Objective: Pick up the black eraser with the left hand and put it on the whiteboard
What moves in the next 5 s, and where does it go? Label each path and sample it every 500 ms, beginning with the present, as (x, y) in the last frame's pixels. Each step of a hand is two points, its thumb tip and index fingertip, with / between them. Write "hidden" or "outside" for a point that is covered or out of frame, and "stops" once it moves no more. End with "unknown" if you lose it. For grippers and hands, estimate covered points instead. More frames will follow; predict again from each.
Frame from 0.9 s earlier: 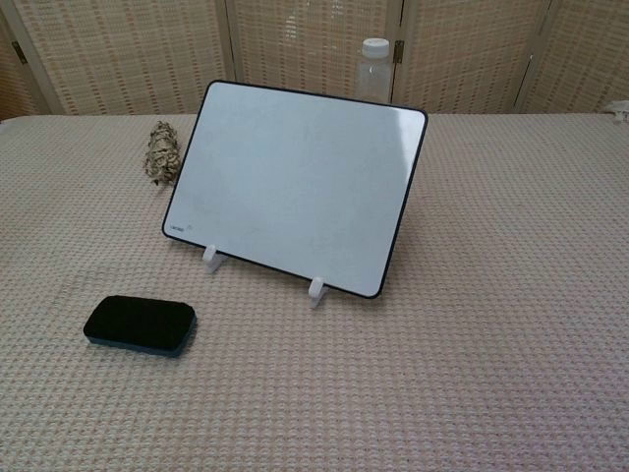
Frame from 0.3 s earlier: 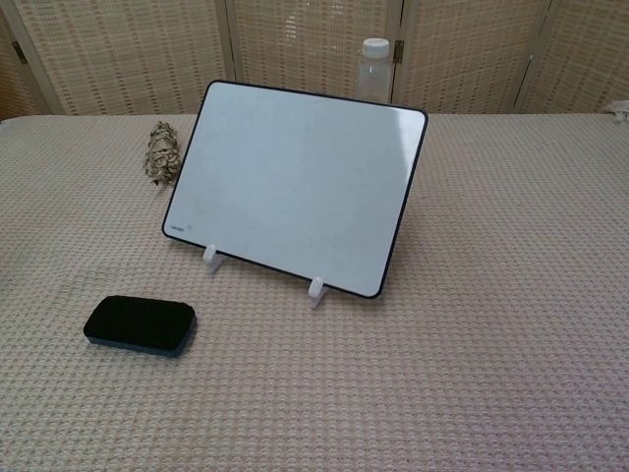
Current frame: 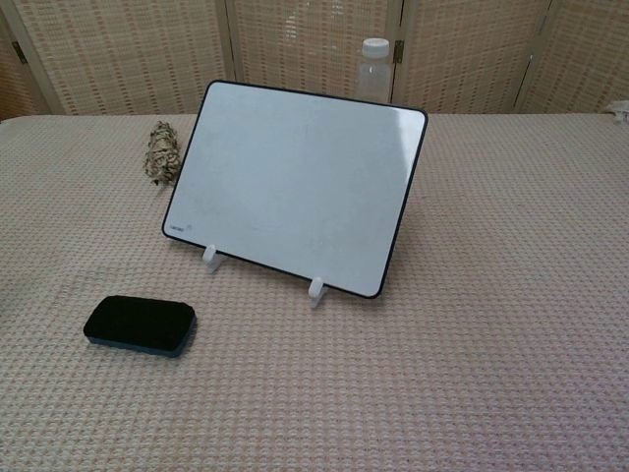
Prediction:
black eraser: (141, 325) (141, 325) (141, 325) (145, 327) (151, 285) (171, 193) (218, 167) (264, 175) (285, 182) stops
left robot hand: outside (12, 306)/(66, 241) (95, 348)/(143, 293) (116, 342)/(149, 298) (135, 296)/(151, 260) (160, 207)/(163, 174) (210, 182)/(211, 147) (255, 189)/(258, 154) (272, 200)/(280, 157) (224, 207)/(239, 148) (64, 233)/(84, 159)

